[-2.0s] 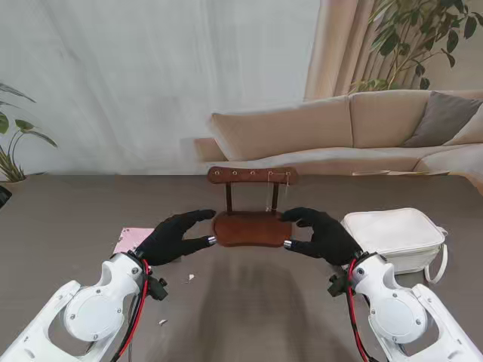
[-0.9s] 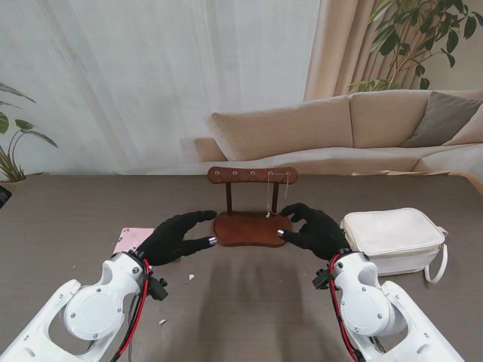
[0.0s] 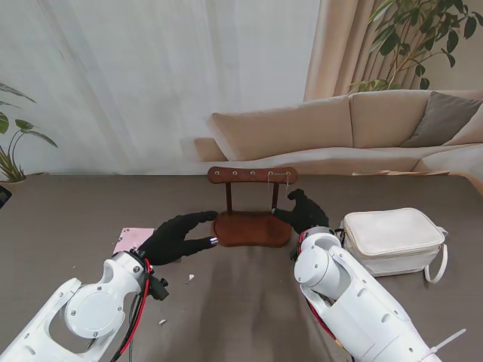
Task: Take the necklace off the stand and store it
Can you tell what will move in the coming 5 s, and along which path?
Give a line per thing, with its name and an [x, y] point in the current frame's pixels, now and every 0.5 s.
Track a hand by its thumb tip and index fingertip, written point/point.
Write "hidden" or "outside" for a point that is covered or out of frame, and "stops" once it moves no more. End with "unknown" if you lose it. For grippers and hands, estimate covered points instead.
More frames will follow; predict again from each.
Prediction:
left hand: [217, 241]/[218, 214] [219, 241]/[219, 216] [221, 242]/[221, 217] [222, 243]/[223, 219] [223, 244]/[225, 220] [224, 244]/[226, 221] [225, 246]/[228, 222] stops
right hand: [272, 210]/[288, 197] [273, 204]/[287, 191] [274, 201]/[286, 192] [277, 199]/[284, 195] [280, 196]/[284, 194] [282, 192]/[286, 189] [285, 187]/[289, 183] [288, 182]/[291, 178] [288, 175]/[291, 172] [285, 169]/[288, 167] [275, 164]/[278, 162]

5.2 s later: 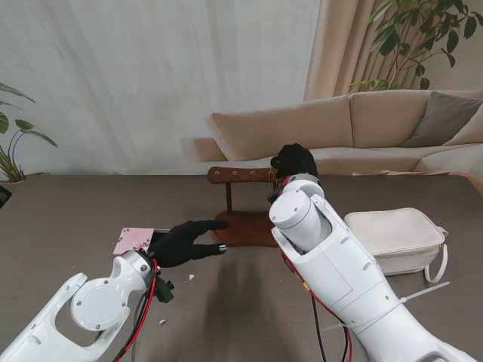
thin silver necklace: [274, 185] [269, 185] [263, 183] [261, 200] [264, 213] [262, 221] [261, 224] [264, 224] [267, 224] [265, 227] [264, 228]
left hand: [226, 248]/[229, 224] [226, 248]/[229, 224] [227, 247]/[230, 224] [227, 246]/[229, 222] [202, 236]/[204, 215] [166, 251]/[170, 223] [144, 259]/[153, 222] [137, 260]/[149, 220] [136, 262]/[150, 222] [137, 262]/[151, 222] [140, 263]/[151, 225]
right hand: [272, 162]/[275, 160] [264, 161]/[267, 159] [263, 163]/[265, 161] [263, 176]/[265, 179] [266, 189]/[266, 195] [264, 197]/[265, 204] [264, 199]/[265, 207] [265, 200]/[266, 208] [266, 202]/[266, 209] stops

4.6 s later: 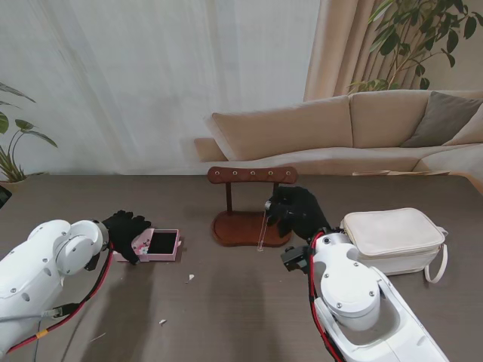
thin silver necklace: [263, 228] [265, 228] [264, 229] [266, 229] [264, 230] [260, 230] [250, 229] [236, 231] [235, 236] stops
pink jewelry box: [147, 244] [148, 245] [150, 243] [152, 242] [152, 251] [163, 254] [190, 251] [213, 251] [224, 253] [229, 250] [230, 246]
left hand: [138, 262]/[151, 223] [141, 263]/[151, 225] [145, 263]/[152, 223] [148, 264]/[153, 222] [148, 274]/[153, 230] [157, 278]/[164, 232] [180, 276]/[191, 228] [200, 276]/[213, 227] [209, 278]/[224, 228] [214, 276]/[229, 225] [213, 272]/[229, 220]
right hand: [266, 204]/[266, 212] [266, 204]/[266, 212] [266, 205]/[266, 213] [264, 207]/[265, 215] [262, 208]/[263, 216] [257, 208]/[259, 216] [247, 206]/[249, 214] [234, 207]/[236, 215] [230, 214]/[233, 221] [232, 220]/[235, 227] [235, 222]/[238, 228]

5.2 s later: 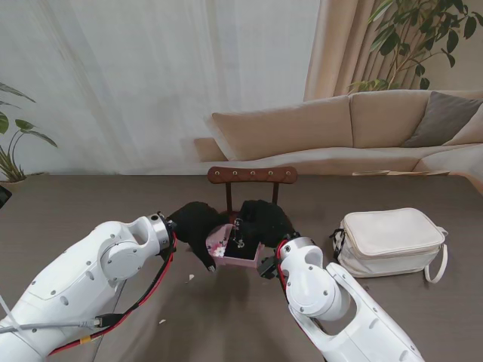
pink jewelry box: [229, 244] [228, 241] [226, 239] [226, 236] [226, 232] [224, 232] [216, 232] [212, 235] [214, 238] [214, 241] [214, 244]
left hand: [213, 270]/[229, 219] [212, 267]/[228, 215] [210, 265]/[226, 212] [210, 263]/[224, 209] [211, 259]/[223, 206] [214, 259]/[225, 205] [216, 260]/[226, 206] [217, 262]/[227, 208] [220, 265]/[230, 210] [220, 269]/[230, 214] [220, 272]/[230, 217]
right hand: [235, 222]/[239, 228] [236, 224]/[239, 227] [249, 219]/[249, 215] [262, 220]/[264, 213] [263, 232]/[267, 225] [251, 235]/[257, 225] [235, 238]/[241, 230] [228, 241]/[233, 233] [260, 218]/[263, 210] [313, 213]/[315, 206] [365, 236]/[363, 210]

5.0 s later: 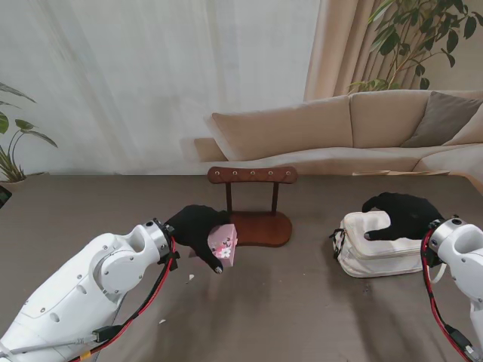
pink jewelry box: [214, 244] [214, 247] [214, 247] [214, 247] [213, 248] [210, 248] [208, 247] [206, 247] [205, 247] [202, 245] [195, 246]
white handbag: [391, 242] [391, 242] [391, 242] [390, 243] [387, 243] [380, 242] [374, 245] [369, 247] [366, 247] [351, 250] [329, 259]
left hand: [220, 272]/[230, 217] [220, 274]/[229, 219] [220, 275]/[230, 219] [220, 275]/[230, 219] [219, 275]/[229, 220] [217, 275]/[227, 221] [214, 275]/[224, 219] [213, 274]/[222, 219] [211, 275]/[220, 219] [209, 273]/[217, 217] [203, 275]/[210, 219]
right hand: [365, 236]/[363, 210] [392, 259]/[383, 219] [397, 261]/[386, 219] [396, 259]/[382, 220] [390, 251]/[379, 220] [380, 248]/[371, 221] [367, 251]/[358, 228] [353, 255]/[345, 234] [345, 253]/[335, 234] [331, 256]/[321, 236] [309, 263]/[301, 242]

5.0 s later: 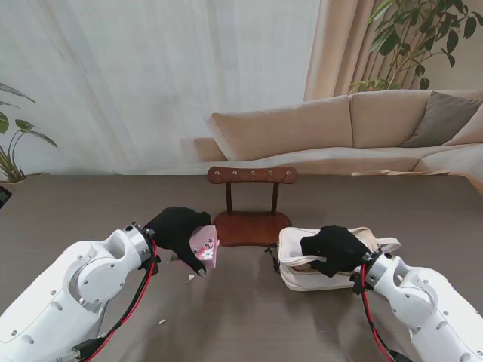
pink jewelry box: [195, 246] [189, 247] [183, 247] [178, 248] [179, 248] [181, 250] [181, 250] [185, 248] [194, 247] [212, 246] [230, 246]
white handbag: [329, 259] [310, 261] [290, 263] [276, 265] [276, 264] [276, 263] [276, 262] [277, 258] [277, 254] stops
left hand: [203, 275]/[210, 219] [198, 276]/[203, 220] [192, 277]/[196, 220] [188, 278]/[191, 221] [189, 278]/[191, 221] [191, 278]/[193, 222] [191, 279]/[193, 222] [194, 278]/[198, 221] [203, 276]/[209, 219] [219, 276]/[228, 218] [234, 275]/[247, 218]
right hand: [309, 263]/[301, 242] [287, 263]/[281, 241] [266, 263]/[260, 240] [252, 263]/[246, 242] [263, 266]/[254, 252] [276, 267]/[267, 250] [277, 252]/[270, 241] [272, 225]/[266, 213] [270, 218]/[266, 205] [270, 215]/[268, 202] [269, 211]/[271, 199]

